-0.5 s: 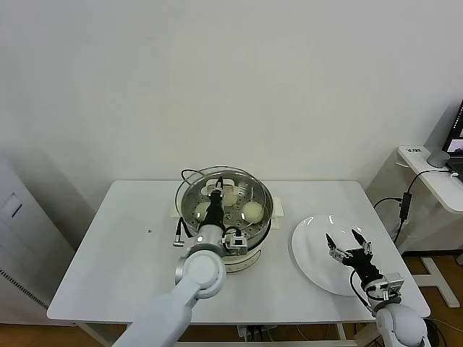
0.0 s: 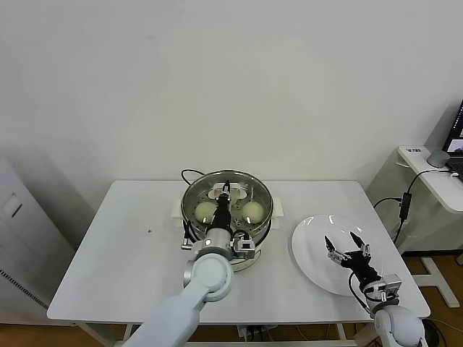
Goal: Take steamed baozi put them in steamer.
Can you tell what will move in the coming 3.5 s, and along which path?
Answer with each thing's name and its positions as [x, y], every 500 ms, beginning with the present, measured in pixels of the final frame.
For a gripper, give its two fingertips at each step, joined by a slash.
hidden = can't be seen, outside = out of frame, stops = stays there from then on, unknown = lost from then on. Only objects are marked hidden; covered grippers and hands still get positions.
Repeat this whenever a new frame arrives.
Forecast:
robot's left gripper: [226, 181]/[226, 183] [226, 184]/[226, 186] [222, 187]/[223, 193] [215, 191]/[230, 212] [134, 192]/[164, 200] [105, 218]/[134, 219] [102, 227]/[130, 225] [105, 227]/[133, 225]
robot's right gripper: [353, 234]/[329, 237] [352, 235]/[328, 237] [351, 233]/[327, 236] [347, 229]/[323, 231] [359, 227]/[334, 227] [366, 232]/[339, 231] stops

